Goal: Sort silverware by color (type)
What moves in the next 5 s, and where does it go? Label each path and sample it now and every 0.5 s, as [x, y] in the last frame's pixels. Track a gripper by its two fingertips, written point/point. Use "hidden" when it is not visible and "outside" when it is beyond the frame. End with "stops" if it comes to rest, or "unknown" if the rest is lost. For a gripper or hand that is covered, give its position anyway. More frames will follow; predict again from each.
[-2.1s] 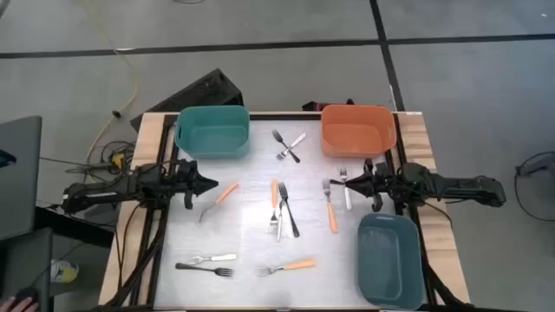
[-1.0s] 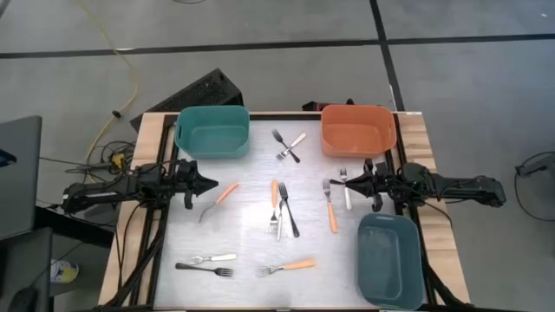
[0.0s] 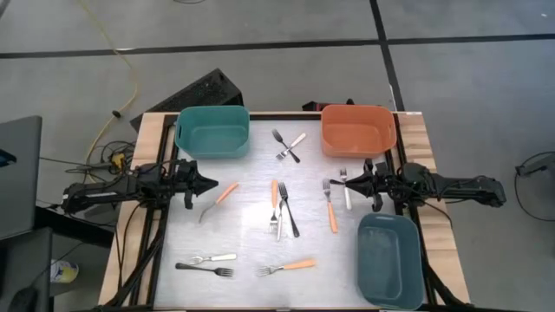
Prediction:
orange-handled fork: [330, 206] [330, 206] [330, 206] [330, 206] [330, 206] [330, 206] [330, 206] [333, 198] [339, 178] [345, 158] [351, 139]
robot's left gripper: [219, 184]/[219, 184] [219, 183]/[219, 183] [215, 164]/[215, 164] [206, 145]/[206, 145] [224, 154]/[224, 155] [227, 159]/[229, 165] [228, 162]/[230, 169] stops
robot's right gripper: [345, 186]/[345, 184] [347, 180]/[346, 178] [346, 172]/[346, 169] [338, 165]/[340, 159] [327, 185]/[332, 180] [325, 200]/[332, 195] [327, 203]/[335, 198] [325, 204]/[331, 201] [319, 202]/[320, 201] [311, 171]/[313, 169] [343, 129]/[344, 127]

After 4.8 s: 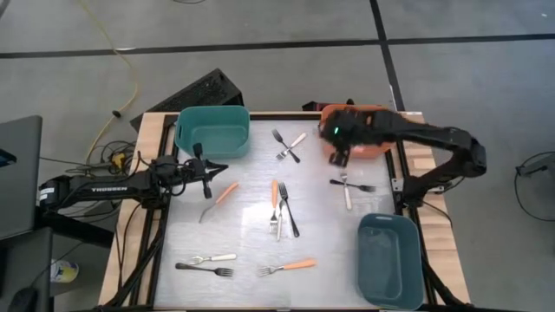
orange-handled fork: [349, 146] [356, 129] [352, 135] [349, 140] stops
robot's left gripper: [229, 167]/[229, 167] [227, 160]/[227, 160] [226, 159]/[226, 159] [227, 161]/[227, 161] [229, 165]/[230, 172] [235, 176]/[235, 187] [239, 206]/[237, 217] [221, 246]/[222, 257] [213, 254]/[214, 265] [213, 253]/[213, 264] [213, 254]/[213, 255]
robot's right gripper: [334, 138]/[334, 136] [348, 126]/[348, 124] [351, 132]/[352, 129] [357, 131]/[358, 124] [343, 153]/[345, 146] [324, 185]/[324, 177] [319, 192]/[318, 184] [309, 183]/[308, 175] stops

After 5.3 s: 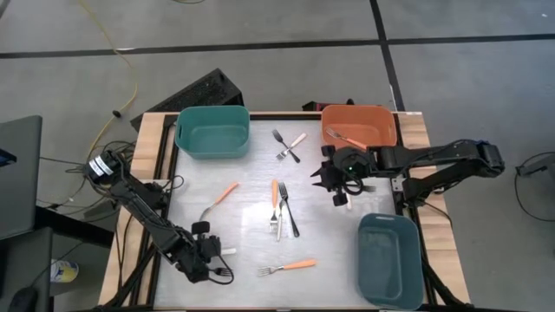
white-handled fork: [212, 254] hidden hidden hidden [217, 134] [220, 142] [224, 146] stops
robot's left gripper: [215, 250]/[215, 252] [231, 236]/[231, 238] [238, 178]/[238, 180] [222, 134]/[222, 136] [217, 134]/[217, 135] [217, 135]/[217, 139] [209, 130]/[210, 138] [223, 166]/[224, 174] [247, 198]/[245, 207] [253, 208]/[250, 217] [229, 249]/[228, 258]

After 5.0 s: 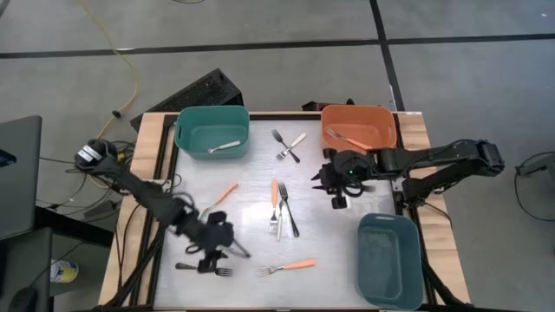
black fork: [205, 270] [205, 270] [205, 270] [205, 269] [205, 268] [215, 248] [241, 198] [261, 162] [267, 156] [272, 151] [278, 161]
robot's left gripper: [229, 249]/[228, 258] [214, 264]/[212, 274] [212, 265]/[210, 275] [211, 266]/[209, 276] [206, 265]/[206, 267] [218, 254]/[218, 254] [246, 182]/[247, 182] [270, 149]/[270, 149] [275, 148]/[275, 148] [277, 147]/[277, 147] [272, 153]/[274, 160]
robot's right gripper: [312, 188]/[311, 180] [307, 186]/[307, 178] [305, 186]/[306, 178] [307, 196]/[306, 188] [311, 203]/[310, 195] [311, 201]/[310, 194] [298, 190]/[297, 182] [281, 172]/[282, 160] [282, 154]/[288, 140] [282, 143]/[288, 135] [291, 143]/[291, 143]

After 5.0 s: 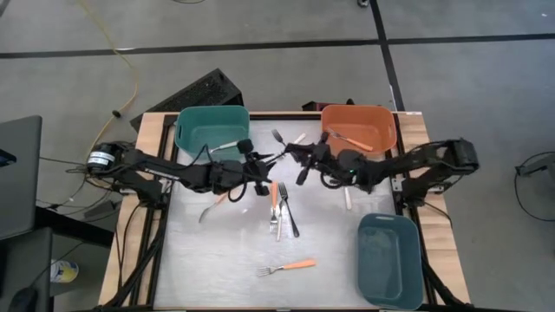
black fork: [274, 159] [333, 189] [359, 222] [383, 256] [385, 267] [385, 266] [384, 265] stops
robot's left gripper: [274, 153]/[276, 160] [263, 176]/[261, 188] [268, 171]/[267, 183] [268, 173]/[266, 185] [269, 175]/[266, 187] [268, 174]/[267, 185] [269, 174]/[267, 185] [264, 178]/[261, 189] [256, 177]/[254, 188] [256, 176]/[254, 187] [259, 173]/[257, 184]
robot's right gripper: [289, 144]/[289, 144] [341, 163]/[341, 162] [363, 212]/[363, 211] [374, 232]/[374, 232] [377, 240]/[377, 240] [379, 241]/[381, 239] [380, 246]/[385, 240] [351, 200]/[356, 195] [342, 184]/[351, 176] [343, 191]/[351, 184] [337, 198]/[346, 192]

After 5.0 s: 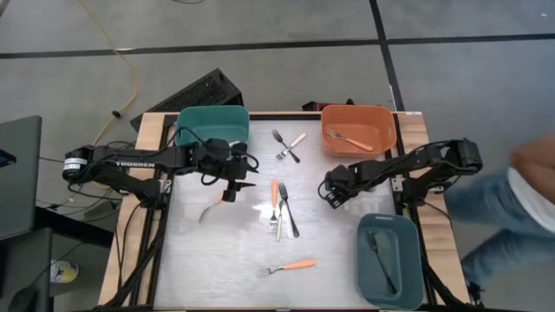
white-handled fork: [343, 189] [338, 188] [319, 180] [309, 176] [301, 172] [295, 169] [292, 167] [290, 163] hidden hidden [209, 133]
robot's left gripper: [259, 173]/[257, 184] [257, 173]/[256, 184] [274, 175]/[275, 183] [294, 177]/[298, 185] [294, 165]/[299, 172] [293, 162]/[298, 168] [293, 161]/[297, 165] [293, 158]/[293, 158] [238, 126]/[238, 126] [214, 122]/[214, 122] [220, 128]/[220, 128]
robot's right gripper: [337, 198]/[346, 192] [339, 193]/[342, 191] [324, 187]/[326, 184] [308, 180]/[310, 178] [303, 180]/[305, 177] [298, 175]/[299, 173] [296, 178]/[297, 175] [298, 188]/[301, 179] [305, 193]/[309, 181] stops

